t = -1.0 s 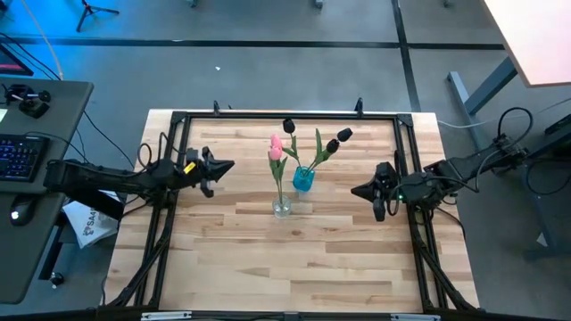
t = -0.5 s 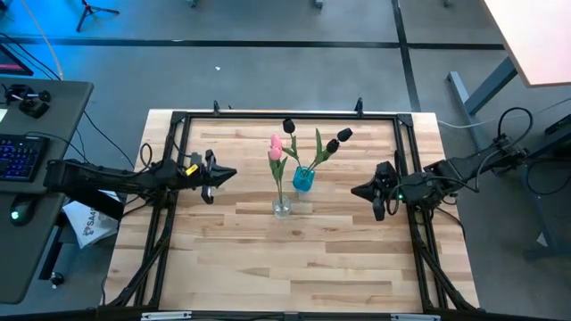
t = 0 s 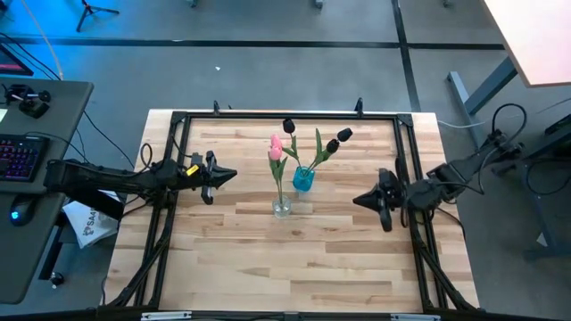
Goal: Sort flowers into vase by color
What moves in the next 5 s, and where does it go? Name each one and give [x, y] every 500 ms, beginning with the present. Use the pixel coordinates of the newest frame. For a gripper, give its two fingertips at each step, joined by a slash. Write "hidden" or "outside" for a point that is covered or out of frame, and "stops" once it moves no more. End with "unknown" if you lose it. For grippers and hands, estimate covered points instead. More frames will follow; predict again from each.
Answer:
robot's left gripper: [237, 173]/[237, 173] [237, 173]/[237, 173] [237, 173]/[237, 173] [237, 173]/[237, 173] [237, 173]/[237, 174] [232, 172]/[232, 172] [210, 163]/[210, 163] [210, 163]/[210, 163] [217, 168]/[217, 168] [224, 186]/[224, 186] [224, 190]/[224, 190]

